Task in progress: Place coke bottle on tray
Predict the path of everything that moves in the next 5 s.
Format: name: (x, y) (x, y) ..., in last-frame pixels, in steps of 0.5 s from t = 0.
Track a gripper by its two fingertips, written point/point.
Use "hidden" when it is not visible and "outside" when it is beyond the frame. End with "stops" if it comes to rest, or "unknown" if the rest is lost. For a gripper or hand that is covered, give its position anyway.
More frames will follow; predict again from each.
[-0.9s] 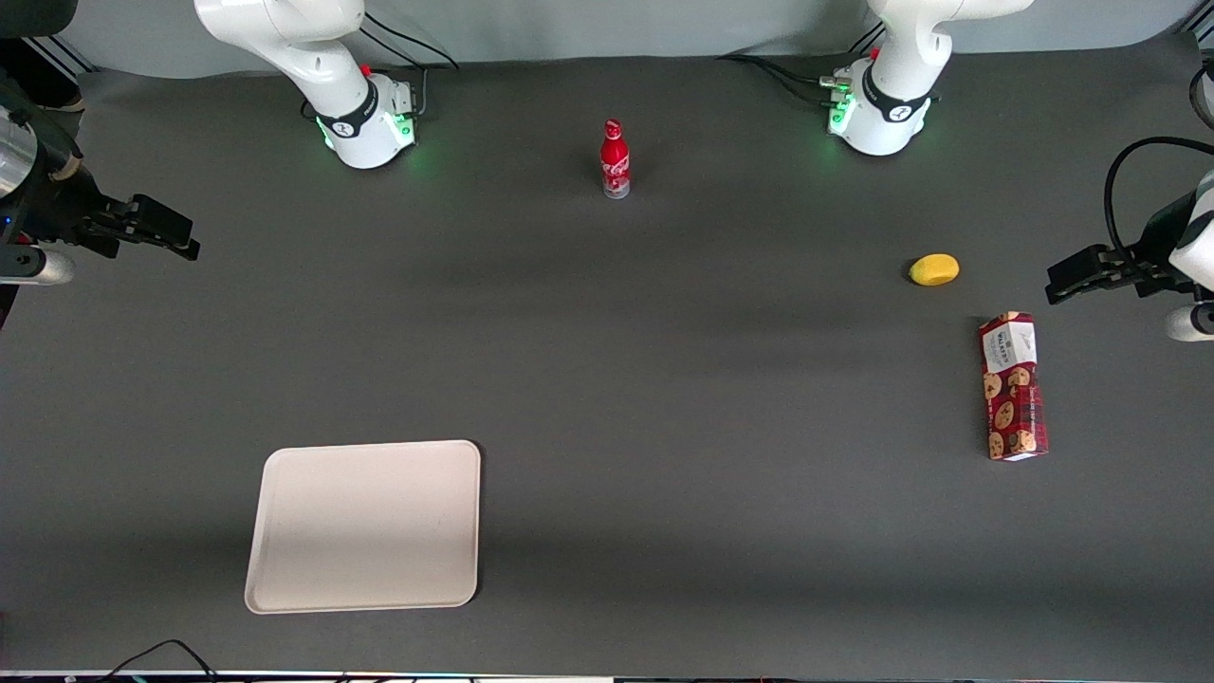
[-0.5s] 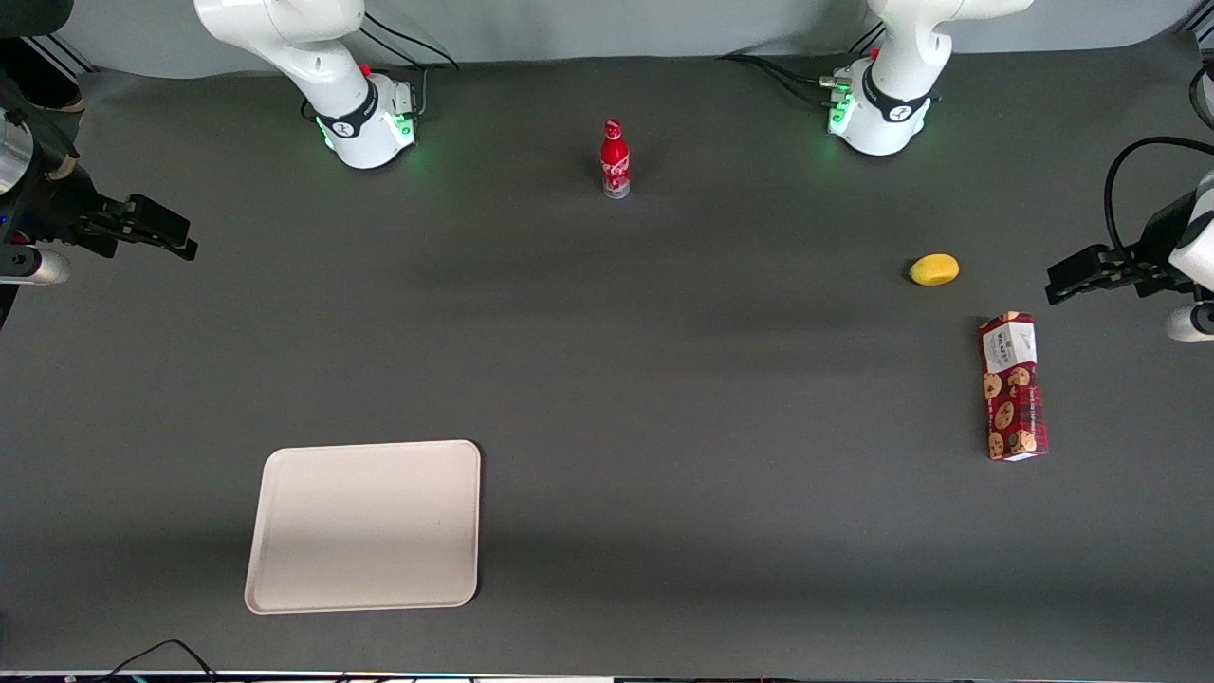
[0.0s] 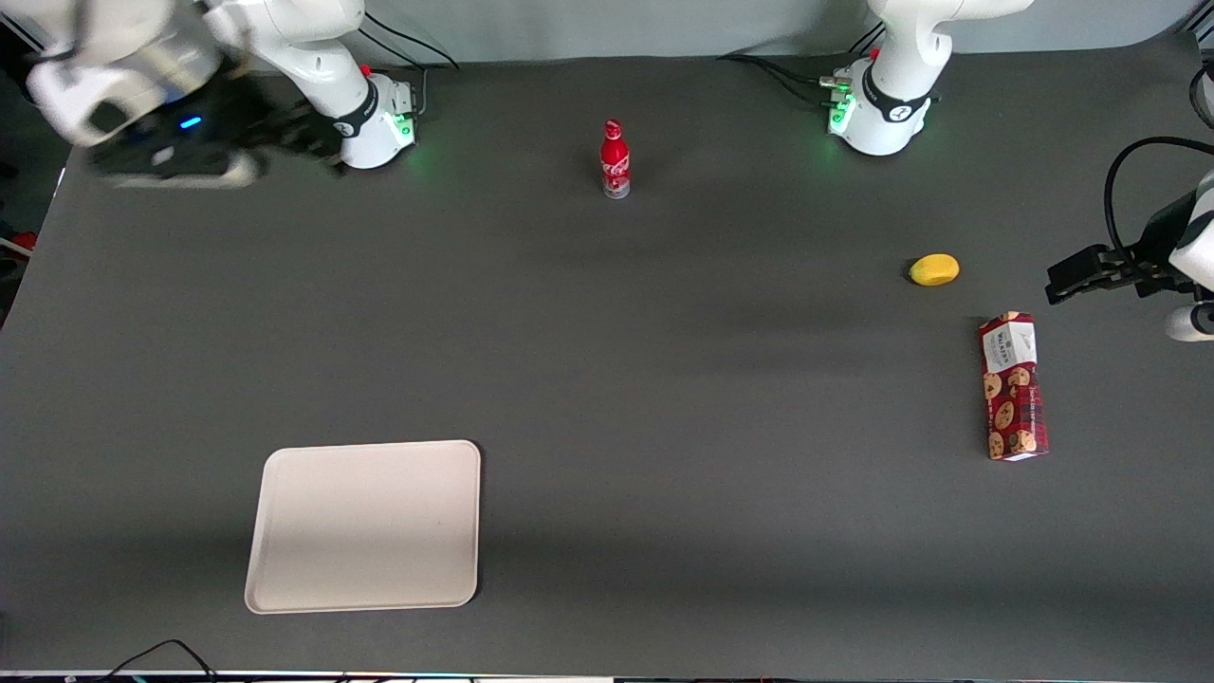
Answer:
red coke bottle: (615, 161) (615, 161) (615, 161) (615, 161) (615, 161) (615, 161) (615, 161) (615, 161) (613, 163) (597, 171) (468, 202)
gripper: (258, 176)/(333, 176) (538, 96)/(600, 107) (580, 113)/(630, 126) (580, 123)/(627, 137) (584, 128)/(629, 143) (594, 131)/(623, 142) (603, 134)/(620, 140) (604, 134)/(621, 140) (609, 134)/(624, 139) (586, 139)/(605, 144) (436, 166)/(461, 167)

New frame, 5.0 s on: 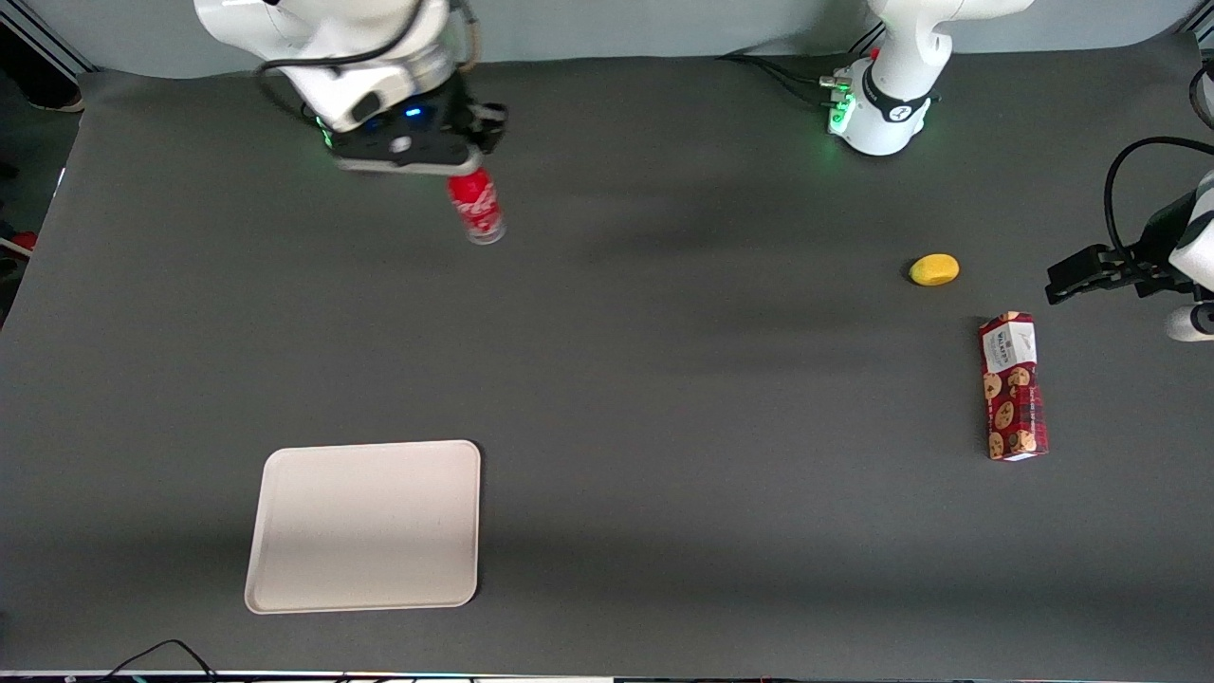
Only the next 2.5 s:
red coke bottle: (474, 199) (287, 287) (219, 397) (254, 474) (266, 496) (267, 497)
gripper: (442, 164)/(467, 165) (243, 263)/(269, 258) (163, 403)/(187, 394) (214, 487)/(234, 478) (220, 495)/(242, 484) (184, 491)/(244, 464)

